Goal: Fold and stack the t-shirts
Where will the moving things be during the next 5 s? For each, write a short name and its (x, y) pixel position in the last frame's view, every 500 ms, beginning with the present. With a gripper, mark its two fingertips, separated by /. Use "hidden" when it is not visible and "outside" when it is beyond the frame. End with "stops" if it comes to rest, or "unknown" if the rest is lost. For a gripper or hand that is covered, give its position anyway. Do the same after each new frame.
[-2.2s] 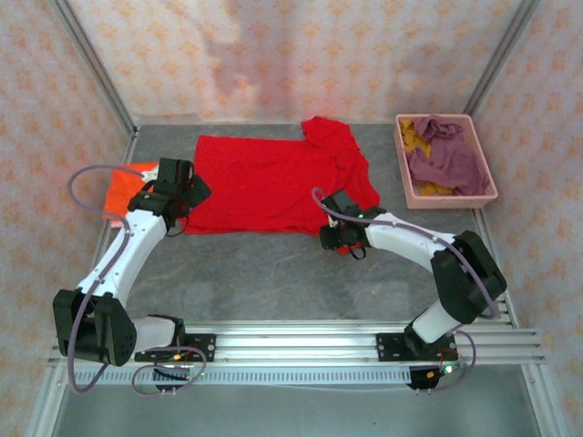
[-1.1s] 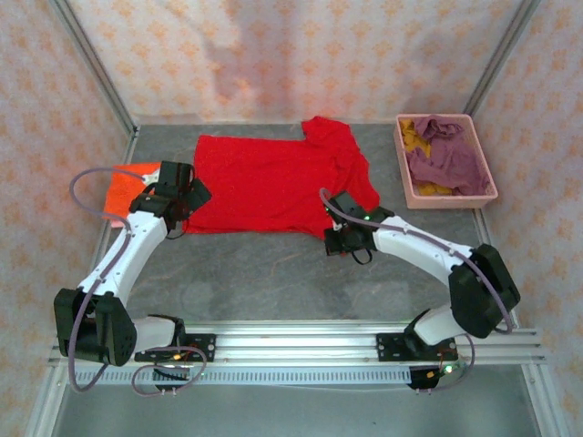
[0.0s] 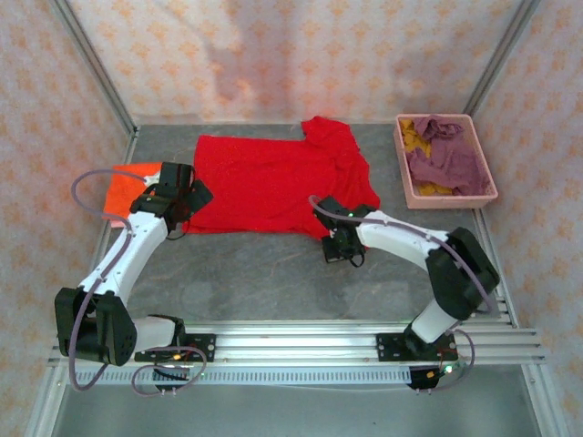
red t-shirt: (285, 184) (288, 191) (288, 193) (288, 194) (288, 192) (288, 192) (287, 193) (285, 196) (283, 200) (285, 208) (285, 209)
robot's left gripper: (172, 215)/(200, 194) (172, 219)/(200, 199) (168, 229)/(195, 208) (173, 239)/(189, 220) (175, 231)/(184, 218) (181, 218)/(184, 214) (181, 213)/(181, 213) (179, 247)/(179, 247) (180, 264)/(180, 264) (180, 271)/(180, 271) (172, 269)/(194, 243)
robot's right gripper: (339, 254)/(339, 254) (315, 287)/(315, 287) (298, 269)/(320, 266) (339, 218)/(350, 222) (350, 199)/(359, 204) (349, 199)/(358, 203) (349, 199)/(357, 203) (342, 201)/(355, 206) (319, 258)/(325, 258) (345, 281)/(350, 281) (359, 255)/(372, 259)

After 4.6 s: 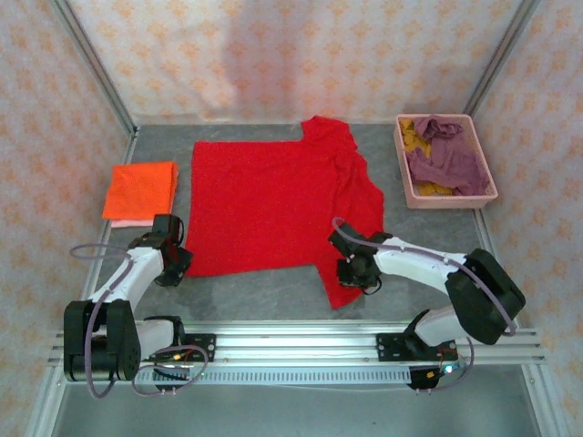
robot's left gripper: (179, 274)/(181, 270) (180, 254)/(204, 231) (213, 224)/(238, 205) (215, 224)/(240, 207) (216, 223)/(240, 206) (215, 222)/(239, 204) (215, 202)/(237, 184) (212, 184)/(233, 168) (213, 183)/(234, 166) (195, 187)/(219, 167) (161, 247)/(181, 225)
robot's right gripper: (345, 282)/(353, 283) (371, 257)/(381, 261) (379, 281)/(384, 284) (376, 281)/(379, 283) (383, 285)/(383, 285) (384, 280)/(399, 294) (351, 207)/(363, 213) (350, 189)/(358, 194) (349, 175)/(358, 180) (356, 178)/(378, 187) (376, 207)/(404, 219)

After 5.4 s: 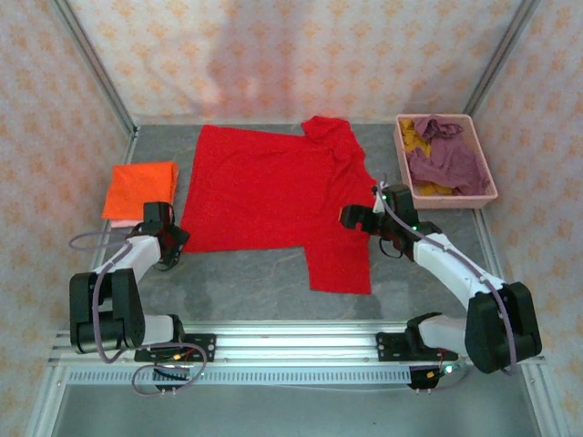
robot's left gripper: (172, 255)/(181, 239) (174, 253)/(179, 244) (174, 252)/(179, 243) (176, 248)/(181, 239) (178, 243)/(179, 243) (180, 239)/(180, 239) (179, 240)/(179, 240) (180, 241)/(180, 241) (179, 240)/(179, 240) (179, 255)/(179, 255) (177, 249)/(177, 249)
robot's right gripper: (345, 214)/(371, 219) (332, 218)/(357, 220) (328, 218)/(353, 219) (327, 218)/(352, 220) (327, 218)/(352, 220) (336, 237)/(360, 244) (358, 279)/(376, 286) (356, 284)/(369, 290) (367, 285)/(367, 285) (382, 297)/(382, 297) (376, 267)/(376, 267)

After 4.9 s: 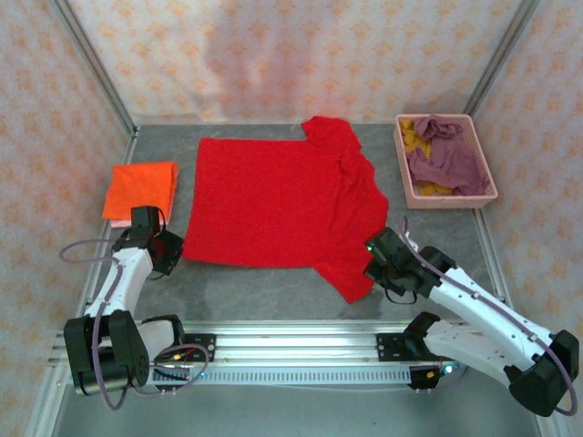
red t-shirt: (287, 206) (286, 199) (285, 193) (286, 190) (286, 187) (286, 184) (286, 181) stops
robot's left gripper: (178, 253)/(178, 253) (181, 239)/(181, 239) (179, 230)/(179, 230) (177, 220)/(177, 220) (176, 211)/(176, 211) (179, 201)/(179, 201) (181, 189)/(181, 189) (185, 184)/(185, 184) stops
robot's right gripper: (378, 272)/(378, 272) (369, 240)/(369, 240) (373, 224)/(373, 224) (373, 212)/(373, 212) (369, 195)/(369, 195) (368, 177)/(368, 177) (370, 168)/(370, 168) (373, 166)/(373, 166) (370, 160)/(370, 160) (368, 155)/(368, 155) (369, 152)/(369, 152)

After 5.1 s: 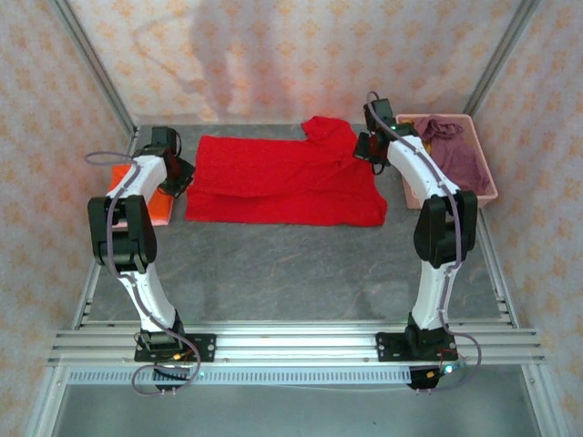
red t-shirt: (286, 177) (286, 177) (286, 177) (286, 177) (286, 181) (285, 201) (281, 218) stops
robot's left gripper: (186, 184)/(186, 184) (186, 188)/(192, 180) (186, 192)/(204, 170) (206, 195)/(224, 175) (209, 208)/(227, 189) (201, 235)/(220, 215) (195, 260)/(215, 239) (190, 247)/(213, 225) (190, 247)/(214, 225) (208, 239)/(235, 222) (214, 236)/(241, 221)
robot's right gripper: (369, 154)/(369, 154) (368, 156)/(368, 156) (366, 156)/(368, 156) (354, 160)/(376, 167) (342, 201)/(357, 206) (356, 225)/(370, 232) (364, 230)/(380, 239) (345, 221)/(358, 227) (347, 221)/(347, 222) (329, 190)/(329, 190) (317, 171)/(332, 179)

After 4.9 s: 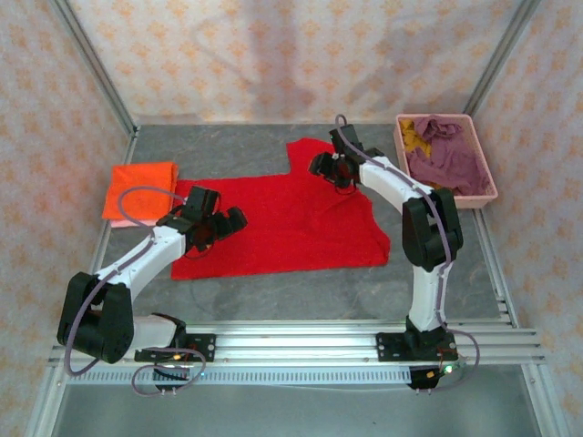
robot's left gripper: (213, 237)/(240, 221) (253, 206)/(280, 201) (303, 187)/(313, 186) (315, 188)/(321, 188) (319, 191)/(319, 191) (315, 192)/(315, 192) (311, 178)/(312, 178) (313, 186)/(320, 186) (316, 190)/(320, 190) (315, 194)/(319, 193) (316, 194)/(316, 194)
robot's right gripper: (314, 170)/(329, 178) (345, 191)/(359, 200) (355, 210)/(369, 219) (356, 218)/(370, 226) (356, 218)/(370, 227) (356, 219)/(370, 227) (356, 225)/(370, 232) stops

